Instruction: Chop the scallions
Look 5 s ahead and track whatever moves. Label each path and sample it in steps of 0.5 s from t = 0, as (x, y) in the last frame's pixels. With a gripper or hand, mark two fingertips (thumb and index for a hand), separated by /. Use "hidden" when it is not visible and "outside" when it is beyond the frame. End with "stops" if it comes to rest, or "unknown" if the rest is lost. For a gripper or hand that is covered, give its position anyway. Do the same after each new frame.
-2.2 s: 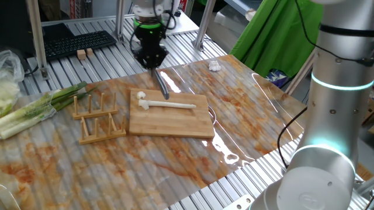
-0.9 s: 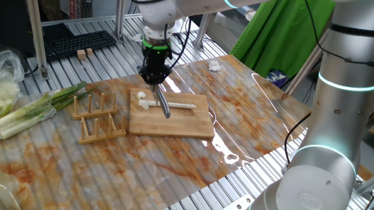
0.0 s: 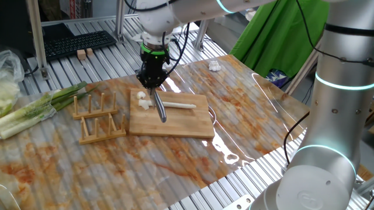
cleaver with striped handle: (153, 94) (151, 97) (149, 99) (149, 101) (148, 104) (147, 109) (148, 108) (153, 99) (154, 100) (152, 105) (152, 109)
gripper: (150, 93)/(150, 93) (148, 96)/(148, 96) (147, 97)/(147, 97) (147, 98)/(147, 98) (146, 103)/(146, 103) (145, 106)/(145, 106) (145, 104)/(145, 104) (150, 99)/(150, 99) (151, 99)/(152, 99) (150, 103)/(150, 103) (149, 106)/(149, 106)

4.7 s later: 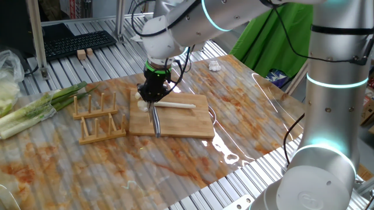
cleaver with striped handle: (151, 109) (152, 110) (151, 105) (155, 100) (155, 98) (155, 97) (154, 97) (155, 97) (157, 98) (159, 99) (158, 104)
gripper: (149, 106)/(149, 106) (149, 106)/(149, 106) (149, 104)/(149, 104) (152, 99)/(153, 99) (153, 97)/(153, 97) (152, 96)/(153, 96) (153, 96)/(153, 96) (153, 96)/(153, 96) (160, 98)/(160, 98) (157, 98)/(158, 98) (156, 101)/(156, 101)

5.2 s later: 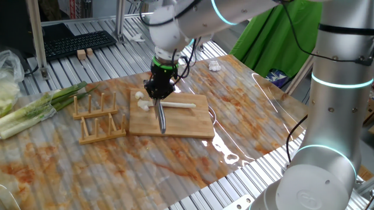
cleaver with striped handle: (157, 106) (156, 109) (156, 105) (159, 101) (161, 102) (160, 105) (159, 106) (163, 100) (166, 100) (165, 108) (164, 108)
gripper: (155, 102)/(156, 102) (154, 107)/(154, 107) (153, 103)/(153, 103) (158, 98)/(159, 98) (159, 101)/(159, 101) (157, 106)/(158, 106) (156, 105)/(157, 105) (160, 100)/(160, 100) (164, 98)/(164, 98) (162, 107)/(162, 107) (161, 106)/(161, 106)

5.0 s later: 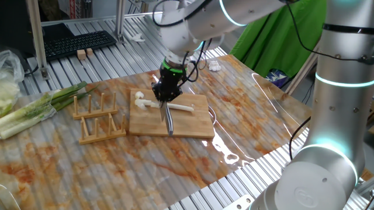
cleaver with striped handle: (164, 108) (168, 100) (171, 99) (173, 103) (171, 108) (171, 106) (172, 102) stops
gripper: (161, 106)/(161, 106) (166, 101)/(166, 101) (169, 100)/(169, 100) (169, 104)/(169, 104) (168, 108)/(168, 108) (168, 107)/(168, 107) (170, 103)/(170, 103) (173, 102)/(174, 102) (172, 110)/(173, 110) (172, 110)/(172, 110) (171, 106)/(171, 106)

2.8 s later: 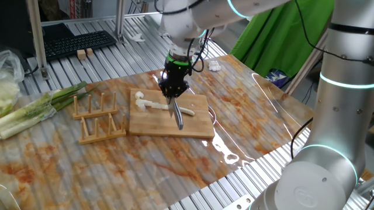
gripper: (168, 103)/(169, 103) (173, 101)/(174, 101) (173, 107)/(173, 107) (172, 110)/(172, 110) (171, 108)/(172, 108) (169, 103)/(169, 103) (166, 95)/(166, 95) (165, 88)/(165, 88) (164, 84)/(164, 84) stops

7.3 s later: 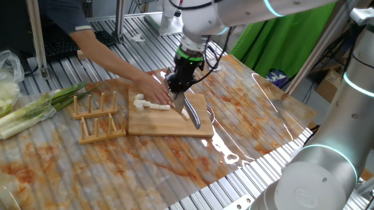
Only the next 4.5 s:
cleaver with striped handle: (180, 99) (181, 98) (180, 98) (179, 98) (176, 98) (177, 99) (178, 100) (178, 101) (177, 103) (176, 109)
human hand: (167, 90)/(173, 102) (168, 93)/(175, 105) (164, 91)/(170, 102) (158, 86)/(164, 97) outside outside outside outside outside outside

